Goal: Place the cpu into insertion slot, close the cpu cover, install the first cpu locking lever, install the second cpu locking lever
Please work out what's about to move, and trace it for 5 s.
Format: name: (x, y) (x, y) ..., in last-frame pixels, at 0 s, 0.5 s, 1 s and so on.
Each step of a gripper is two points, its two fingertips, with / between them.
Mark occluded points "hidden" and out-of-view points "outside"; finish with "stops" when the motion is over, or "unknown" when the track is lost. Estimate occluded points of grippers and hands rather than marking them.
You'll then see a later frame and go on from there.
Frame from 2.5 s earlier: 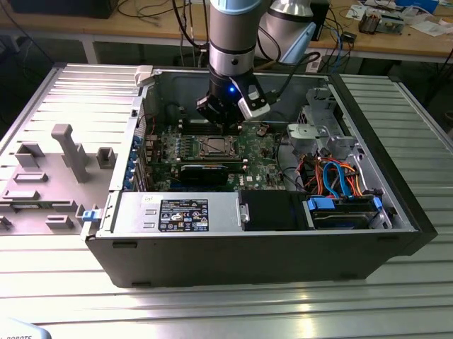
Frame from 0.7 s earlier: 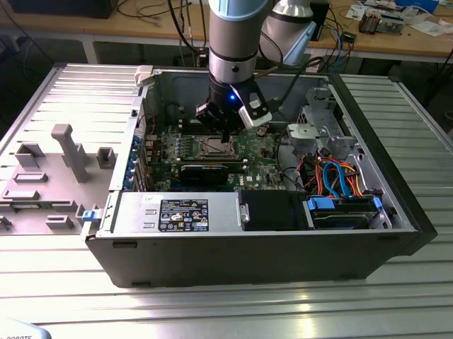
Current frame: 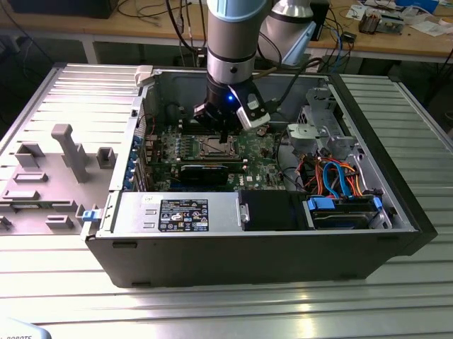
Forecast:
gripper: (224, 140)/(223, 140) (224, 141)/(224, 141) (224, 142)/(224, 142) (224, 143)/(224, 143) (224, 143)/(223, 143) (220, 144)/(220, 144) (216, 146)/(216, 146) stops

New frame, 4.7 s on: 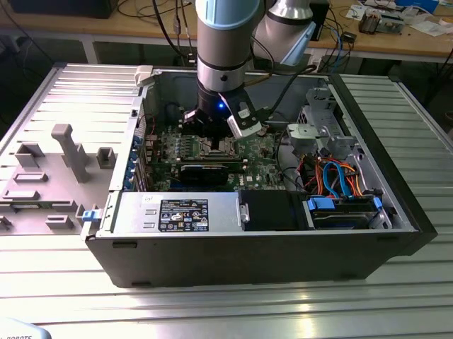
metal CPU locking lever: (224, 150) (223, 150) (222, 151) (221, 151) (221, 152) (220, 152) (219, 153) (218, 154) stops
gripper: (216, 146)/(215, 146) (215, 147)/(215, 147) (212, 147)/(212, 147) (210, 148)/(210, 148) (210, 148)/(210, 148) (209, 149)/(209, 149) (209, 153)/(209, 153) (207, 154)/(206, 154) (204, 155)/(204, 155) stops

